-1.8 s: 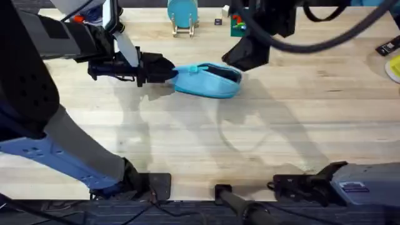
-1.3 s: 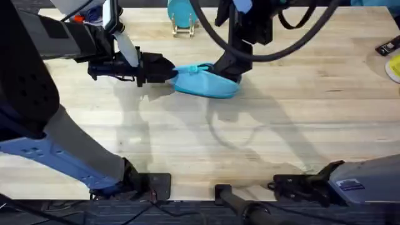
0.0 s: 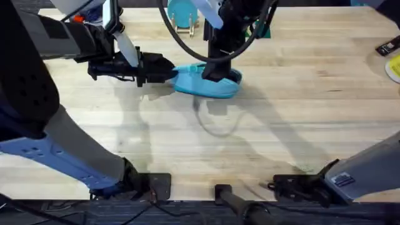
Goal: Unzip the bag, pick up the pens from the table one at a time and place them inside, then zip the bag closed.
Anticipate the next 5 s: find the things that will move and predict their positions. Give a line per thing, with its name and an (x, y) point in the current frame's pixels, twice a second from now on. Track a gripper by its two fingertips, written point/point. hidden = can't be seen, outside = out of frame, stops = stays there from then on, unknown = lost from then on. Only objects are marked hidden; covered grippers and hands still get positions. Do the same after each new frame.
robot's right gripper: (202, 73)/(203, 40) (199, 78)/(200, 48) (198, 81)/(199, 52) (195, 80)/(197, 52) (193, 83)/(194, 55) (192, 82)/(192, 60) (191, 77)/(192, 60) (192, 69)/(192, 68) (192, 69)/(192, 69) (199, 72)/(199, 72) (210, 71)/(210, 71)

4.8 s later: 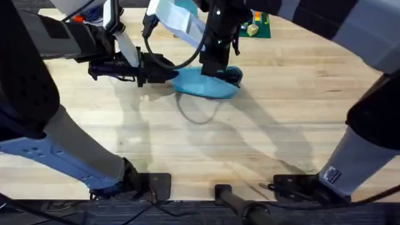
robot's right gripper: (208, 72)/(208, 72) (213, 74)/(213, 74) (219, 74)/(219, 74) (226, 70)/(226, 70) (233, 70)/(233, 70) (247, 73)/(247, 73) (252, 74)/(252, 74) (257, 75)/(257, 75) (280, 82)/(280, 82) (288, 81)/(289, 81) (284, 76)/(284, 76)

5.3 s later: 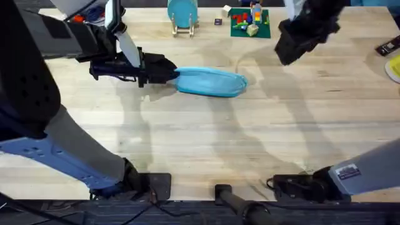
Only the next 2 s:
robot's left gripper: (178, 71)/(178, 71) (178, 71)/(178, 71) (172, 60)/(178, 80) (171, 60)/(177, 80) (164, 58)/(172, 82)
robot's right gripper: (286, 61)/(286, 61) (289, 62)/(328, 52) (306, 63)/(347, 51) (301, 63)/(341, 51) (299, 63)/(338, 52)

